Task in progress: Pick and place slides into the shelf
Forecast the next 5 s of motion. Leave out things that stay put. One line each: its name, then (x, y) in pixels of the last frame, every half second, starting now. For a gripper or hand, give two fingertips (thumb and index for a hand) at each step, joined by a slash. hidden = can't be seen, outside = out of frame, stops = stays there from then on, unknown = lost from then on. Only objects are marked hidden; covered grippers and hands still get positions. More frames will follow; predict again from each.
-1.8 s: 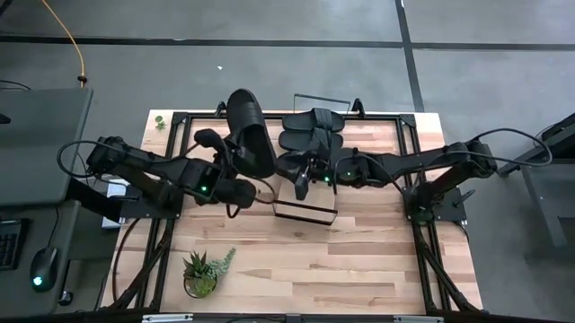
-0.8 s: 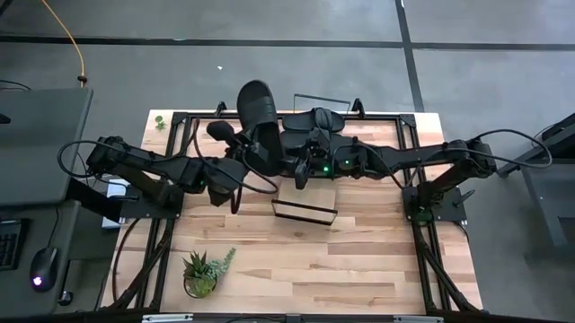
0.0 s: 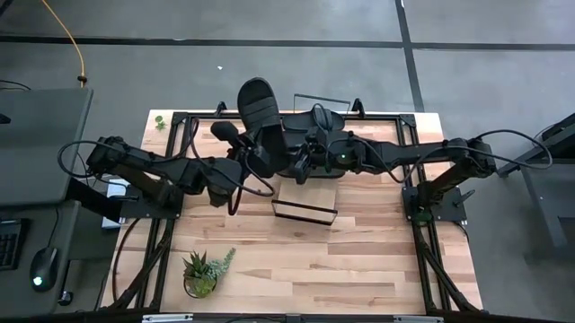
black slide sandal: (264, 127) (272, 126) (299, 136) (308, 151) (311, 172) (310, 189) (310, 190) (307, 194) (308, 200) stops
robot's left gripper: (261, 122)/(261, 123) (264, 124)/(265, 126) (254, 114)/(264, 126) (250, 122)/(258, 136) (254, 127)/(262, 141) (255, 129)/(263, 143) stops
robot's right gripper: (282, 155)/(283, 153) (292, 148)/(293, 147) (318, 153)/(319, 152) (327, 164)/(328, 163) (334, 179)/(335, 178) (335, 194)/(335, 193) (333, 196)/(333, 195) (329, 201)/(329, 200) (330, 204)/(330, 203) (335, 208)/(334, 207) (335, 201)/(335, 200)

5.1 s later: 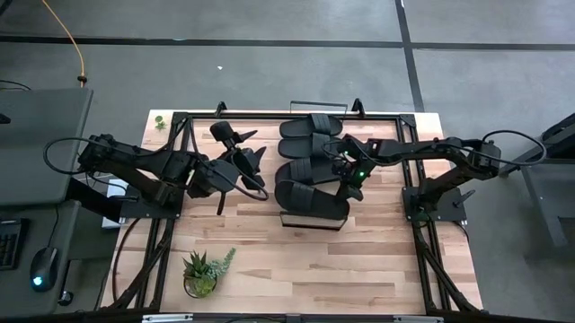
robot's left gripper: (257, 131)/(265, 145) (258, 131)/(265, 145) (257, 131)/(265, 145) (257, 131)/(265, 146) (257, 131)/(265, 146) (257, 131)/(265, 145) (258, 132)/(265, 146) (261, 136)/(268, 150) (267, 145)/(272, 161) (274, 173)/(275, 189) (273, 202)/(272, 217)
robot's right gripper: (335, 201)/(335, 200) (337, 203)/(337, 202) (336, 206)/(336, 205) (335, 208)/(335, 205) (331, 202)/(332, 195) (335, 175)/(339, 163) (323, 162)/(328, 150) (322, 162)/(327, 150) (322, 162)/(327, 150) (307, 184)/(308, 171) (314, 215)/(310, 201)

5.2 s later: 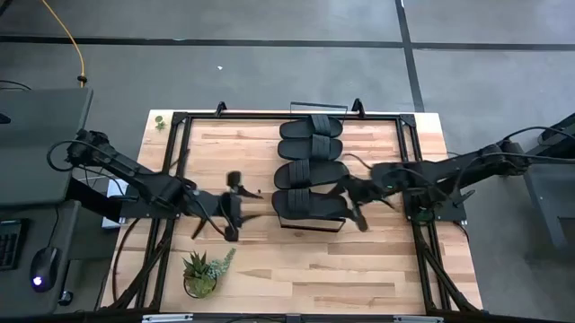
robot's left gripper: (264, 199)/(263, 215) (250, 183)/(251, 198) (249, 176)/(248, 190) (246, 176)/(247, 190) (242, 175)/(244, 187) (236, 173)/(237, 185) stops
robot's right gripper: (325, 216)/(320, 201) (355, 206)/(350, 191) (364, 202)/(359, 187) (359, 204)/(356, 189) (358, 206)/(354, 191) (355, 209)/(352, 195) (354, 206)/(352, 192) (354, 205)/(353, 192) (353, 204)/(353, 193) (352, 198)/(353, 187) (352, 195)/(354, 186)

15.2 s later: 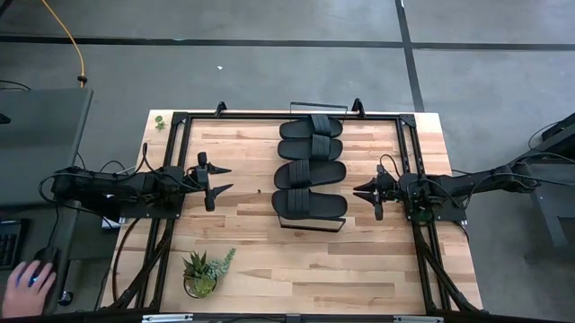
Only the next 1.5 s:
human hand: (11, 282)/(24, 262) (22, 271)/(39, 254) stops

